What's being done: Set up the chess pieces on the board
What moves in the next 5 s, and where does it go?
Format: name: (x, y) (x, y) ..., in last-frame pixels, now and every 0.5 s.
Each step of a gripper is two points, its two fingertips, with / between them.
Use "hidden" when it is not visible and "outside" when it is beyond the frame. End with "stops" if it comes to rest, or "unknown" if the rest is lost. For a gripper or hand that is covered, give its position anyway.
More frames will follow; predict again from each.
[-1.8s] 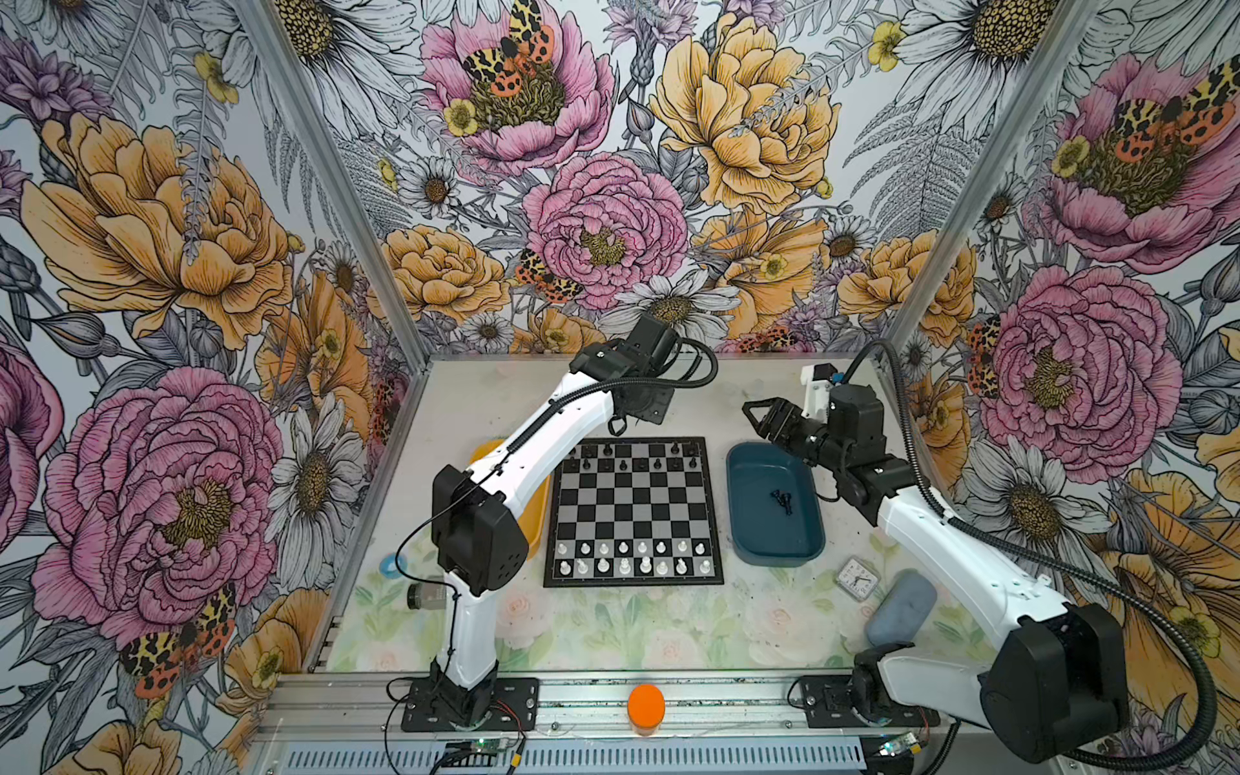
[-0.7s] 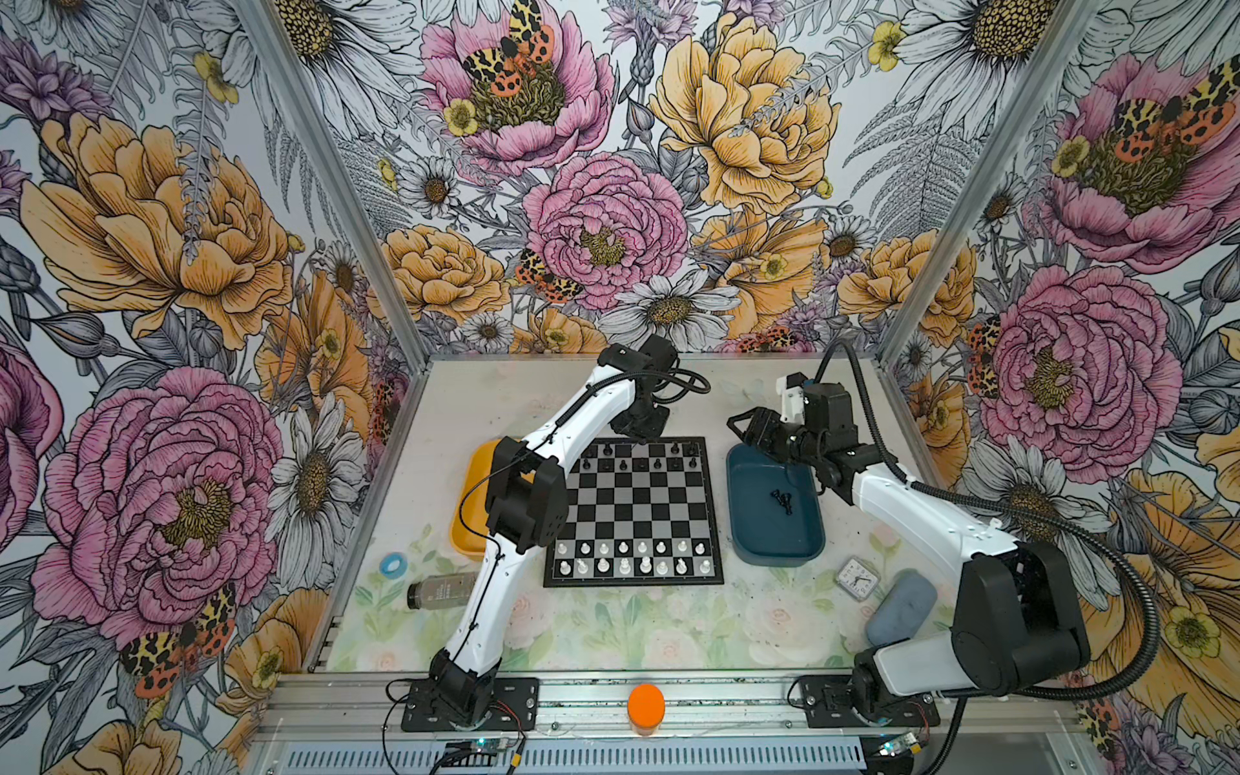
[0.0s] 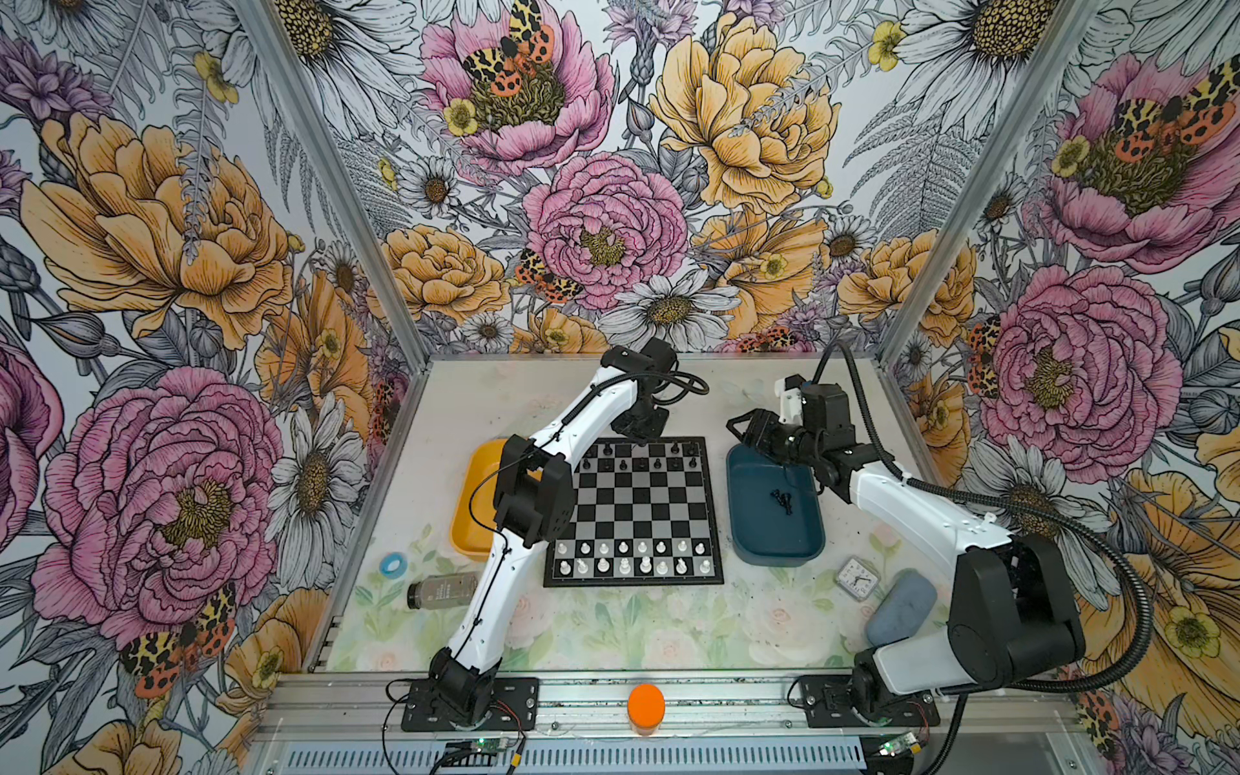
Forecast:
robot's left gripper: (639, 438)/(644, 439) (636, 444)/(641, 446) (636, 444)/(641, 445) (638, 444)/(643, 446) (636, 443)/(645, 446) (632, 441)/(648, 447) (633, 408)/(654, 415) (633, 333)/(657, 338) (632, 266)/(658, 267) (582, 290)/(608, 291) (612, 341)/(640, 347)
robot's right gripper: (729, 424)/(746, 435) (728, 425)/(745, 436) (729, 425)/(746, 436) (729, 425)/(746, 436) (730, 425)/(747, 436) (730, 425)/(747, 436) (735, 435)/(755, 445) (754, 441)/(779, 443) (745, 467)/(771, 466) (755, 482)/(781, 477) (765, 495)/(787, 488)

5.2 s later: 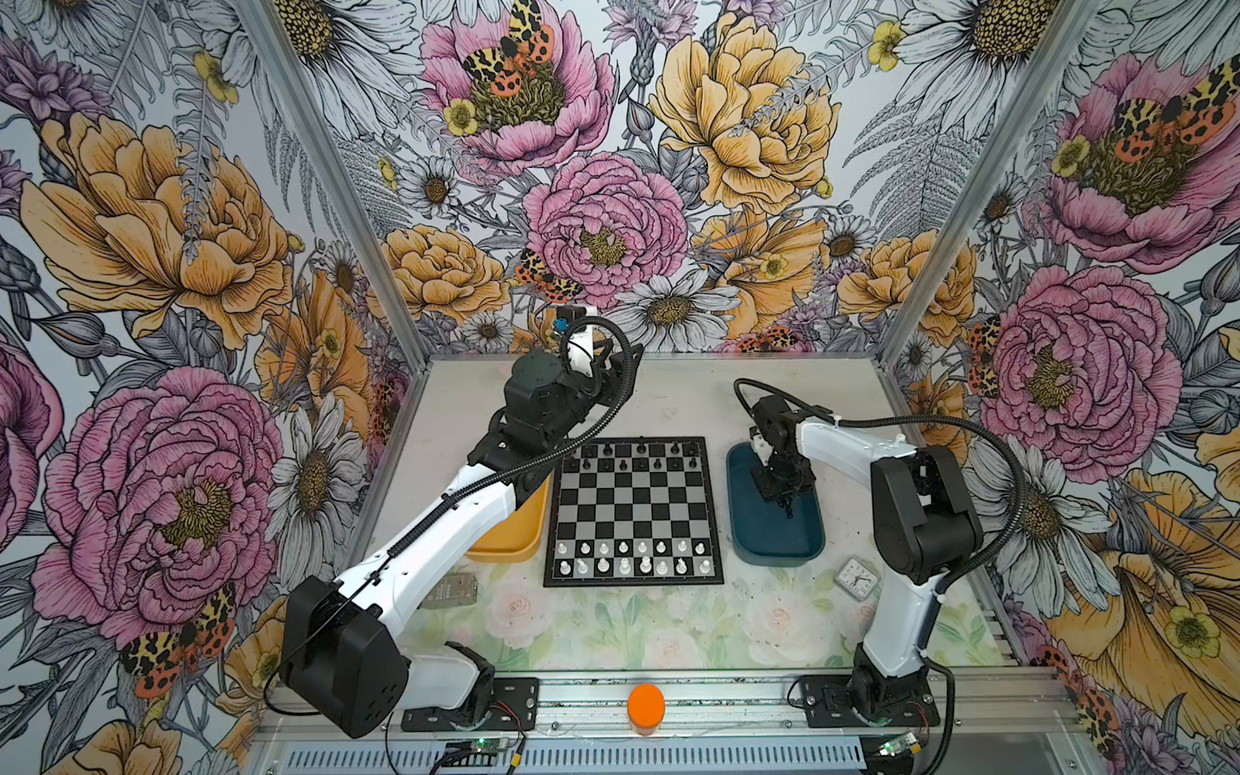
black chess piece: (779, 496) (779, 496) (779, 498) (778, 496) (775, 490) (772, 464) (776, 439) stops
robot's left gripper: (613, 341)/(641, 348) (612, 341)/(641, 348) (613, 341)/(641, 348) (613, 341)/(642, 348) (615, 342)/(645, 349) (633, 364)/(661, 373) (696, 421)/(718, 438) (745, 447)/(766, 468) (759, 434)/(779, 451) (762, 429)/(781, 443) (767, 428)/(779, 438)
robot's right gripper: (767, 499)/(787, 493) (768, 497)/(782, 492) (770, 496)/(780, 493) (770, 496)/(777, 494) (769, 488)/(777, 487) (770, 458)/(778, 459) (772, 432)/(779, 435) (782, 412)/(787, 416) (780, 412)/(785, 416) (776, 418)/(779, 422) (774, 420)/(777, 423)

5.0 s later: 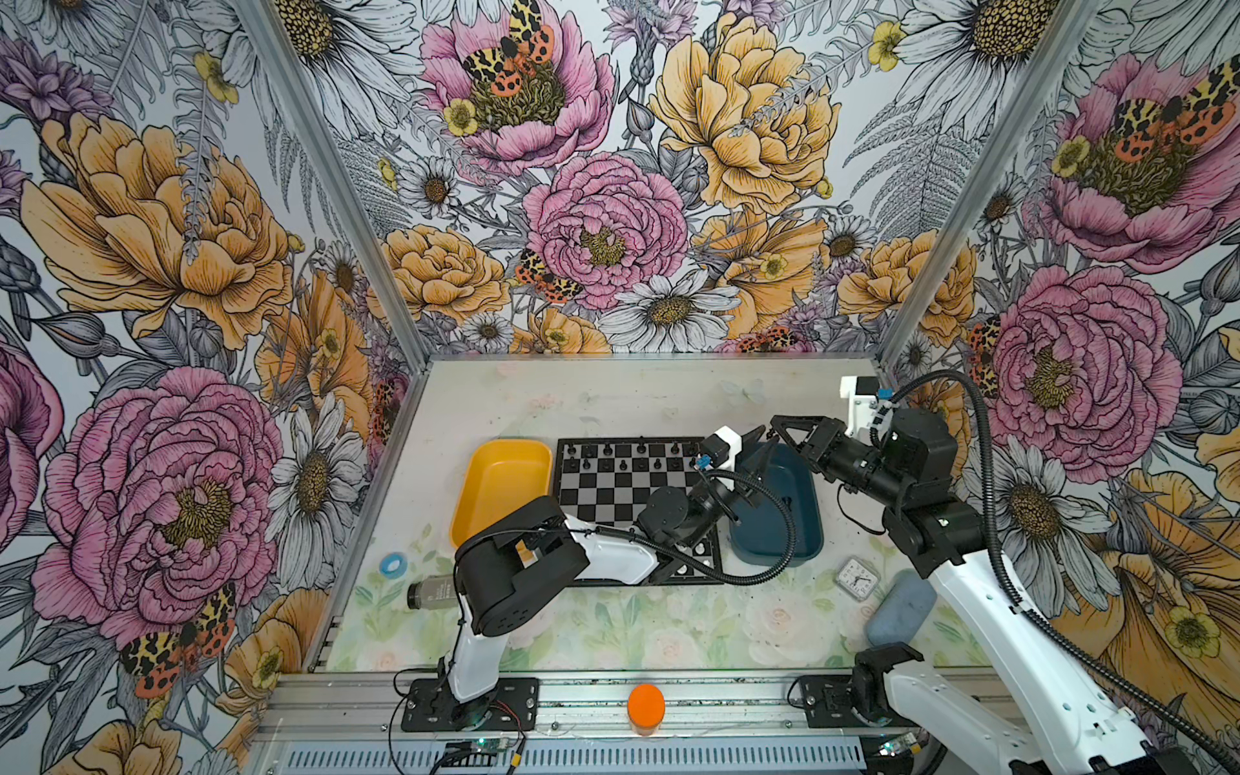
black chess piece: (771, 432) (771, 432) (771, 432) (772, 432) (773, 432) (739, 390) hidden hidden hidden hidden hidden
robot's left gripper: (767, 428)/(779, 438) (769, 429)/(778, 435) (773, 433)/(777, 437) (773, 433)/(777, 436) (774, 434)/(779, 437) (742, 415)/(746, 418) (691, 340)/(696, 342) (668, 407)/(672, 409) (657, 432)/(662, 434) stops
robot's right gripper: (774, 420)/(777, 423) (774, 421)/(777, 425) (774, 422)/(777, 426) (774, 421)/(777, 425) (773, 419)/(781, 432) (785, 413)/(794, 428) (772, 417)/(784, 433) (768, 426)/(781, 442) (765, 432)/(779, 448) (763, 438)/(777, 454) (760, 443)/(773, 459)

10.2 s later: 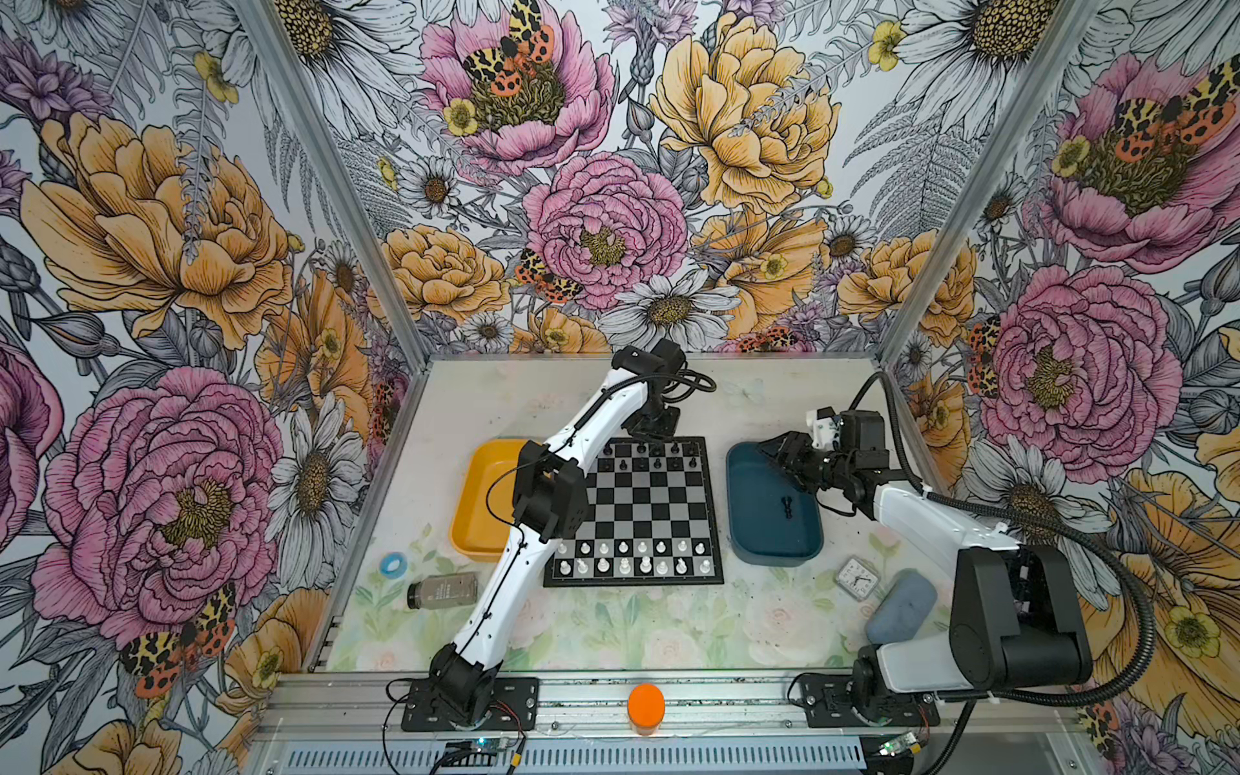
black chess piece: (787, 508) (787, 508) (787, 508) (787, 508) (787, 508) (787, 508) (787, 508) (786, 508) (783, 499) (774, 455) (770, 415)
robot's left gripper: (652, 441)/(661, 443) (659, 410)/(670, 412) (673, 318)/(686, 321) (659, 271)/(674, 275) (606, 313)/(637, 321) (611, 346)/(640, 351) (614, 345)/(643, 351) (615, 346)/(644, 351) (616, 346)/(645, 351) (634, 355)/(664, 364) (681, 366)/(708, 384)
robot's right gripper: (757, 447)/(769, 463) (759, 452)/(772, 467) (771, 453)/(792, 462) (771, 482)/(793, 487) (774, 493)/(797, 494) (776, 500)/(798, 501) (777, 505)/(794, 505) (777, 504)/(788, 504) (775, 505)/(783, 505) (764, 452)/(772, 455) (775, 393)/(780, 397)

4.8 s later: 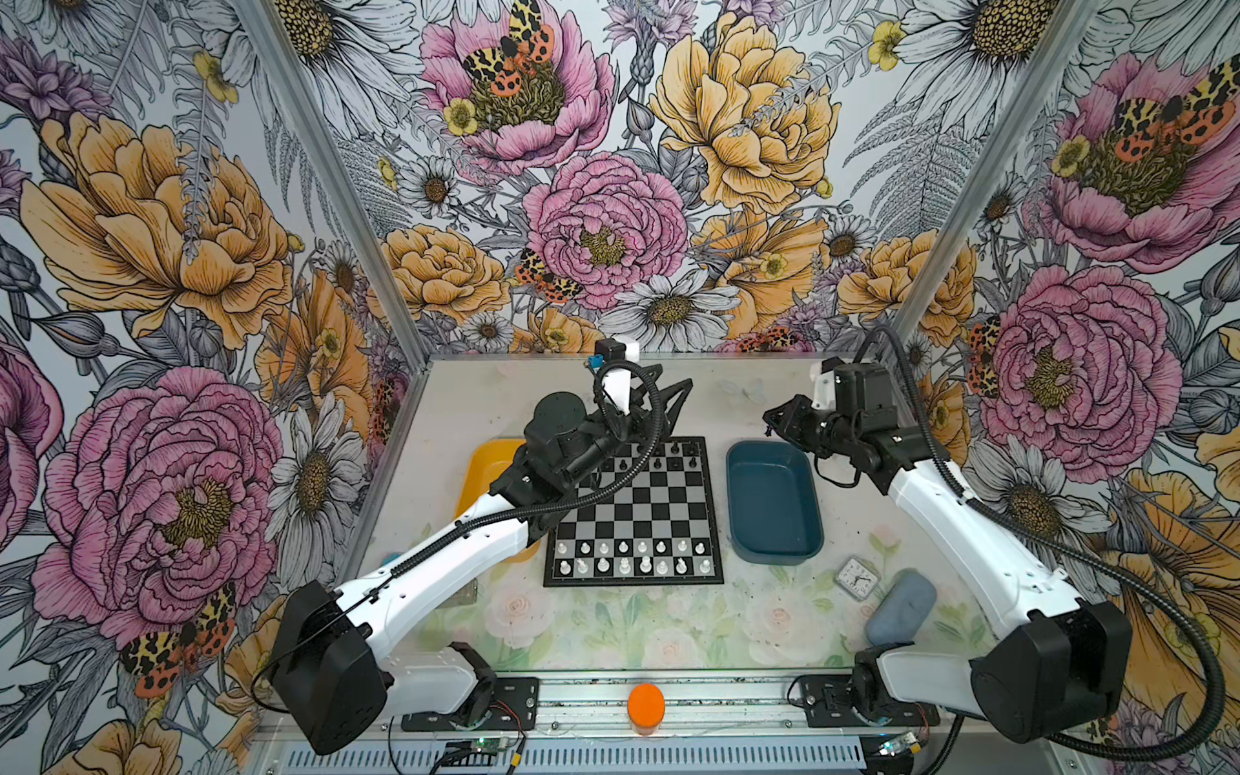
black chess piece: (769, 428) (772, 396) (773, 382) (770, 387) (770, 392) stops
robot's left gripper: (662, 368)/(690, 383) (711, 383)/(736, 405) (739, 401)/(760, 423) (743, 396)/(765, 418) (754, 394)/(775, 414) (760, 394)/(781, 413) (759, 393)/(778, 409) stops
robot's right gripper: (765, 417)/(772, 421) (777, 379)/(780, 384) (778, 367)/(780, 372) (776, 371)/(777, 375) (778, 375)/(778, 379) (777, 379)/(778, 384) (777, 384)/(777, 389) stops

